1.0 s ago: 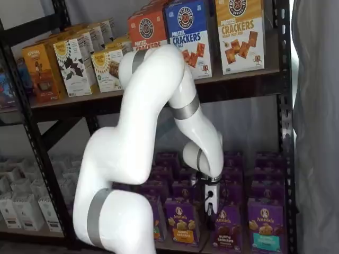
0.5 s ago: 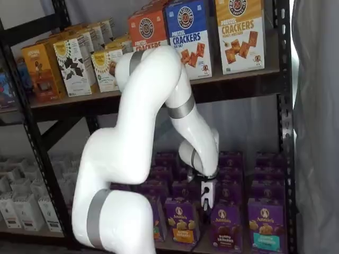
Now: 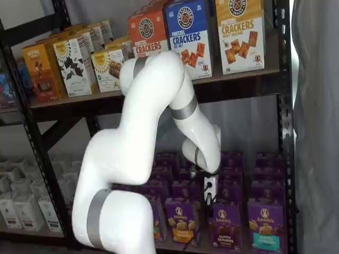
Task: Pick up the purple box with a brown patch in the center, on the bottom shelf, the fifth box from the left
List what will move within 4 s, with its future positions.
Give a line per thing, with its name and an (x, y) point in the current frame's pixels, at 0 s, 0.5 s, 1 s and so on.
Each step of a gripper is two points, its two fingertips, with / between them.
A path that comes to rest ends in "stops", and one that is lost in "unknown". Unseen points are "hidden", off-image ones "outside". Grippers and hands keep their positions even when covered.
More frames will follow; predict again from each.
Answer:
purple Annie's box with brown patch: (225, 226) (225, 226) (225, 226) (225, 226) (225, 226) (225, 226) (224, 226) (223, 226) (219, 231)
gripper: (210, 214)/(212, 196) (216, 215)/(218, 197) (220, 219)/(221, 202) (221, 222)/(222, 205) (220, 220)/(222, 208) (220, 219)/(221, 209) (220, 218)/(220, 210) (219, 218)/(219, 211) (215, 220)/(216, 213)

